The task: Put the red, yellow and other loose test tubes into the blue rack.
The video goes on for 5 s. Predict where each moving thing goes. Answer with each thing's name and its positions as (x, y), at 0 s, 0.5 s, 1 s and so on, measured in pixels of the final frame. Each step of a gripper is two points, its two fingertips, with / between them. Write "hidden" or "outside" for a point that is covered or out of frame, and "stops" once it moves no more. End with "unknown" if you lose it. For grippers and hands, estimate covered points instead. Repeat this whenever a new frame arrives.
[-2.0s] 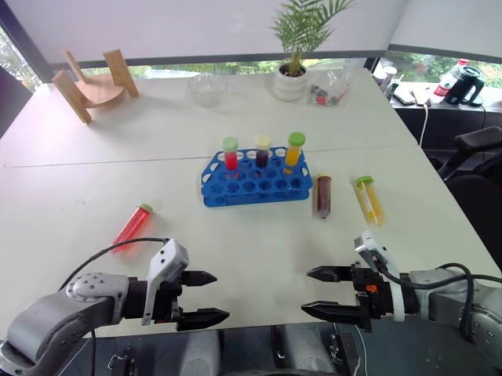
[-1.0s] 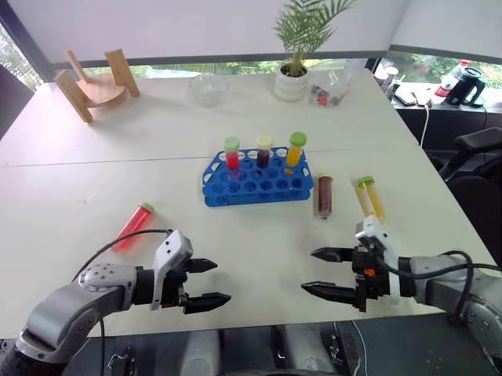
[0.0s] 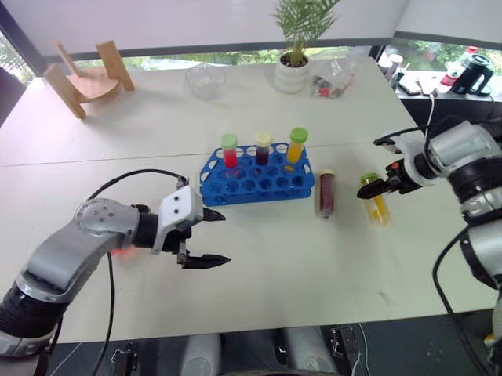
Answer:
yellow test tube with green cap: (375, 199) (370, 179) (325, 152) (312, 158) (299, 164) (297, 169) stops
brown test tube with cream cap: (326, 193) (322, 192) (316, 192) hidden hidden hidden (317, 192) (317, 192) (339, 196) (364, 200) (361, 199)
left gripper: (226, 219)/(231, 259) (219, 212)/(230, 248) (218, 205)/(232, 237) (219, 211)/(233, 243) (220, 218)/(235, 249) (221, 220)/(236, 250) (223, 219)/(238, 248) (218, 215)/(232, 248) (223, 213)/(240, 244) (227, 214)/(245, 245) (230, 213)/(247, 244)
right gripper: (366, 190)/(357, 196) (358, 169)/(352, 174) (339, 137)/(315, 137) (324, 144)/(303, 145) (309, 150)/(290, 153) (317, 152)/(289, 159) (341, 149)/(305, 166) (315, 189)/(309, 195) (325, 184)/(318, 189) (341, 185)/(335, 190) (351, 193)/(344, 198)

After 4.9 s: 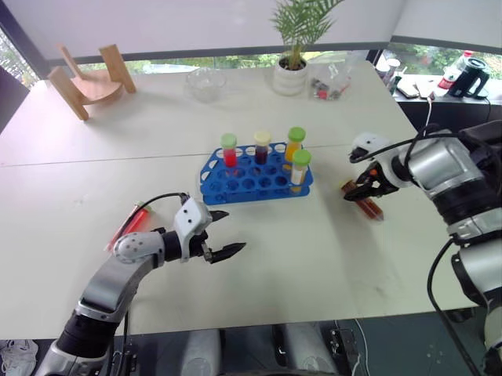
brown test tube with cream cap: (362, 200) (355, 198) (282, 173) (260, 163) (256, 164) (258, 173) (258, 175) (259, 174) (258, 174) (269, 173) (271, 172)
red test tube with green cap: (129, 228) (125, 231) (124, 231) (124, 231) (124, 231) (124, 231) (123, 231) (122, 230) (111, 226) (175, 157) (223, 158)
left gripper: (229, 213)/(246, 244) (233, 214)/(250, 244) (209, 209)/(225, 238) (203, 209)/(220, 235) (203, 211)/(220, 236) (202, 210)/(221, 235) (136, 181)/(158, 207) (119, 210)/(130, 220) (125, 213)/(132, 221) (176, 140)/(186, 146) (221, 140)/(232, 148)
right gripper: (351, 192)/(344, 197) (351, 196)/(345, 203) (284, 167)/(270, 180) (266, 157)/(250, 165) (262, 158)/(246, 166) (267, 160)/(235, 175) (265, 193)/(247, 231) (268, 228)/(270, 274) (271, 224)/(272, 269) (290, 218)/(283, 255) (309, 207)/(298, 238)

